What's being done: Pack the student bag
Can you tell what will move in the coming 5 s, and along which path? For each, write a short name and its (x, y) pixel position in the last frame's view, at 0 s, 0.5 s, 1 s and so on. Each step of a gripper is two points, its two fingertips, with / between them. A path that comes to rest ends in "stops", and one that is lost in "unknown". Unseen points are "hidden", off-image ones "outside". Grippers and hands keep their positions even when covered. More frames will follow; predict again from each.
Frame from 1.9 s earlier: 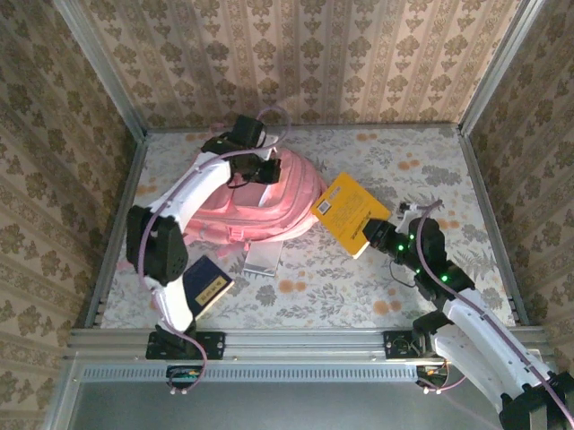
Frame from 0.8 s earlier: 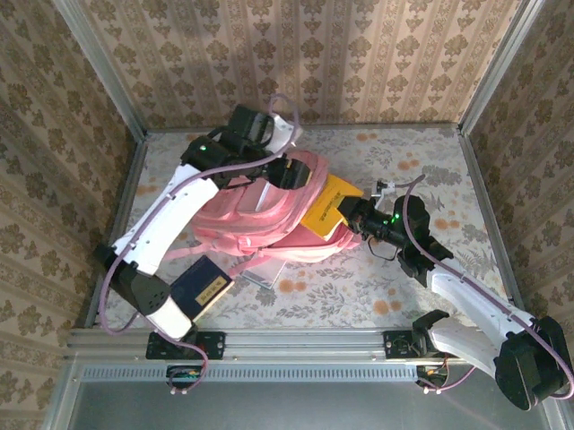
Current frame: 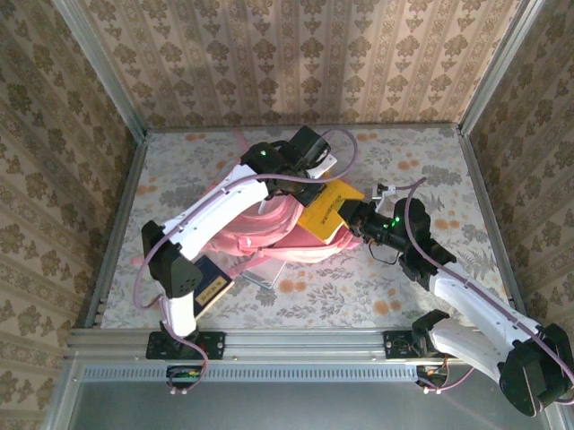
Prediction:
pink backpack: (267, 209) (260, 206) (259, 202) (257, 194) (263, 192) (255, 197) (251, 194) (247, 192) stops
yellow book: (324, 204) (311, 213) (276, 196) (255, 183) (265, 180) hidden hidden hidden hidden hidden hidden
dark blue book with yellow label: (198, 288) (198, 288) (198, 288) (198, 288) (198, 288) (198, 288) (197, 288) (197, 289) (201, 289) (238, 284) (262, 279)
small white notebook: (266, 265) (267, 265) (267, 265) (268, 263) (268, 263) (268, 263) (268, 263) (268, 263) (271, 261) (297, 256) (313, 253)
robot's left gripper: (310, 189)/(310, 189) (272, 162)/(273, 163) (272, 163)/(273, 164) (261, 148)/(261, 148) (273, 147)/(274, 147) (280, 148)/(281, 148) (246, 163)/(266, 164) (211, 257)/(239, 248) (218, 283)/(248, 280) (270, 268)/(295, 279) (308, 251)/(330, 267)
robot's right gripper: (333, 206)/(334, 209) (328, 220)/(330, 222) (289, 205)/(292, 207) (242, 188)/(255, 196) (288, 189)/(309, 191) (313, 212)/(333, 209) (307, 226)/(326, 220) (311, 231)/(330, 225) (314, 232)/(334, 226) (320, 235)/(341, 229) (335, 232)/(356, 228)

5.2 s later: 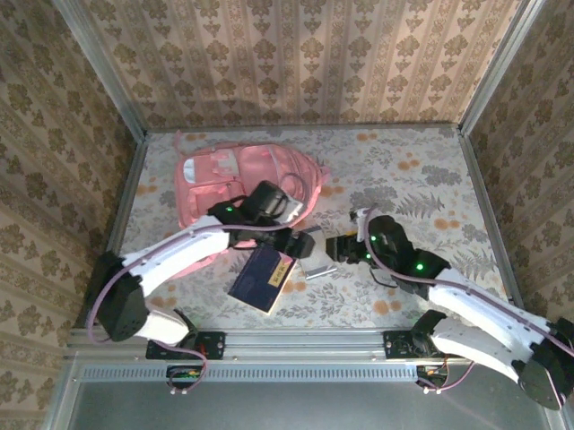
dark blue book with yellow label: (263, 279) (263, 279) (273, 283) (283, 288) (286, 290) (282, 288) (282, 288) (282, 288) (285, 286) (290, 272) (296, 253)
robot's left gripper: (288, 238)/(311, 249) (233, 266)/(260, 264) (247, 270)/(272, 265) (265, 283)/(287, 278) (275, 275)/(296, 271) (270, 270)/(292, 266) (258, 276)/(282, 272) (259, 279)/(283, 275) (263, 278)/(286, 274) (265, 273)/(287, 269) (261, 254)/(281, 249)
robot's right gripper: (327, 241)/(344, 236) (302, 275)/(317, 269) (292, 282)/(306, 279) (302, 281)/(318, 280) (305, 272)/(314, 274) (306, 272)/(313, 274) (303, 276)/(312, 279) (300, 278)/(309, 281) (294, 273)/(303, 277) (298, 267)/(300, 268) (310, 248)/(312, 249)

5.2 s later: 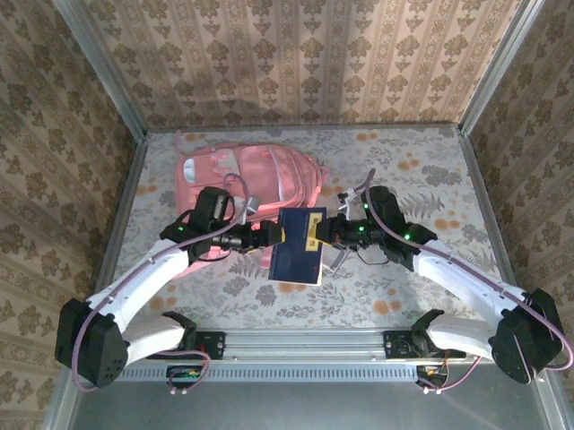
dark blue book with yellow label: (298, 245) (295, 238) (293, 231) (295, 229) (298, 228) (296, 228) (290, 189) (287, 153) (289, 152) (291, 152) (340, 174)
robot's left gripper: (268, 243)/(285, 238) (285, 223)/(286, 222) (283, 218)/(283, 218) (285, 217)/(285, 217) (284, 215)/(284, 215) (288, 218)/(288, 218) (280, 187)/(280, 187) (271, 144)/(271, 144) (270, 143)/(270, 142) (276, 147)/(276, 146) (266, 154)/(278, 145)
robot's right gripper: (310, 235)/(312, 236) (309, 225)/(312, 227) (315, 215)/(325, 220) (301, 224)/(303, 225) (313, 220)/(313, 220) (311, 222)/(312, 222) (316, 203)/(320, 207) (310, 182)/(311, 191) (315, 162)/(314, 164) (315, 161)/(315, 162) (360, 179)/(361, 180)

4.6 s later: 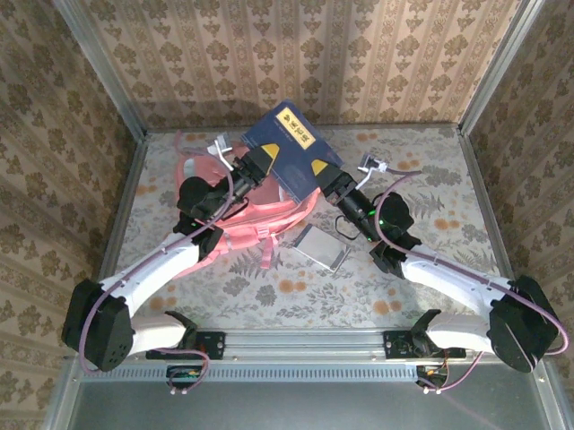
pink backpack: (247, 194) (247, 194) (247, 194) (247, 194) (247, 194) (249, 199) (253, 211) (254, 211) (253, 211) (248, 212) (242, 210)
yellow book: hidden hidden hidden hidden hidden hidden (269, 231) (269, 229) (267, 229) (259, 225) (253, 224)
dark blue book with yellow label: (291, 151) (352, 180) (361, 211) (361, 219) (359, 221) (340, 196) (302, 200) (297, 199) (296, 201) (291, 209) hidden
small white notebook: (321, 248) (321, 248) (321, 248) (321, 248) (321, 248) (325, 255) (329, 262) stops
robot's left gripper: (276, 148)/(276, 147) (264, 152)/(277, 143) (273, 173)/(284, 167) (279, 173)/(286, 169) (280, 174)/(281, 174) (252, 174)/(252, 174) (253, 182)/(269, 184) (277, 187)/(297, 197) (289, 188)/(289, 188) (252, 176)/(253, 176) (244, 176)/(245, 176)
robot's right gripper: (316, 161)/(316, 162) (366, 188)/(368, 189) (375, 215)/(377, 217) (374, 223)/(375, 224) (371, 223)/(373, 225) (355, 196)/(357, 197) (314, 194)/(315, 196) (307, 194)/(307, 195) (307, 195)/(308, 196) (299, 207)/(301, 208) (246, 201)/(247, 202)

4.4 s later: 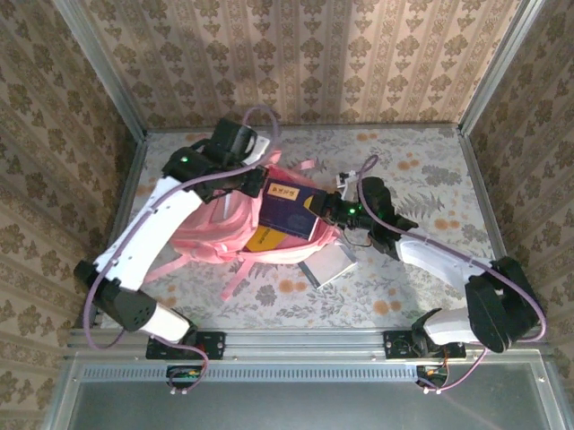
pink backpack: (249, 212) (244, 211) (238, 209) (233, 208) (231, 206) stops
yellow book: (260, 226) (254, 224) (249, 223) (244, 222) hidden hidden hidden hidden hidden hidden hidden
robot's left gripper: (259, 178)/(260, 178) (246, 177)/(247, 177) (236, 168)/(237, 168) (229, 168)/(230, 168) (267, 190)/(268, 190) (274, 215)/(291, 214) (282, 260)/(300, 262) (288, 271)/(306, 271) (291, 264)/(310, 264) (295, 263)/(314, 263) (303, 261)/(320, 259)
robot's right gripper: (305, 204)/(306, 205) (257, 203)/(259, 204) (216, 195)/(231, 203) (241, 191)/(259, 194) (313, 206)/(332, 207) (332, 237)/(353, 238) (334, 249)/(354, 251) (333, 263)/(350, 267) (338, 262)/(350, 266) (341, 264)/(347, 266) (340, 263)/(345, 265)

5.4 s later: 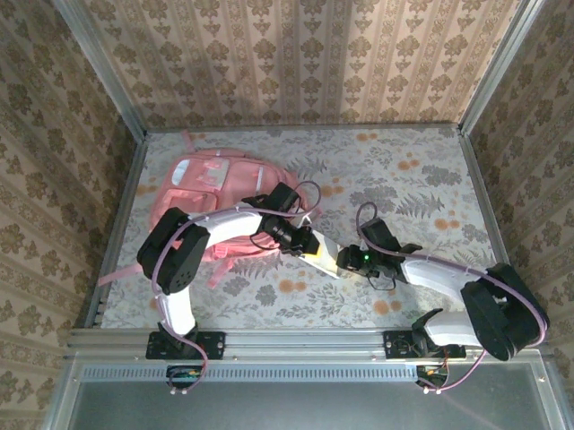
pink backpack: (229, 205) (229, 205) (229, 205) (229, 205) (229, 205) (229, 205) (230, 205) (238, 210) (251, 218) (264, 225) (269, 228)
small white notebook: (321, 253) (318, 238) (315, 223) (317, 216) (328, 220) (333, 227) (333, 229) (330, 224) (327, 218) (323, 211) (321, 209)
robot's left gripper: (316, 256)/(319, 256) (305, 226)/(308, 226) (306, 221)/(307, 221) (304, 221)/(305, 220) (263, 191)/(275, 185) (259, 194)/(268, 190) (264, 199)/(270, 197) (266, 190)/(267, 190) (283, 198)/(286, 198) (293, 191)/(310, 198) (304, 203)/(323, 214)
robot's right gripper: (339, 262)/(348, 265) (332, 237)/(350, 244) (326, 214)/(331, 218) (331, 214)/(332, 215) (348, 220)/(350, 221) (351, 222)/(353, 223) (348, 228)/(350, 229) (355, 223)/(357, 224) (343, 211)/(345, 213) (334, 208)/(335, 210) (332, 206)/(333, 208)

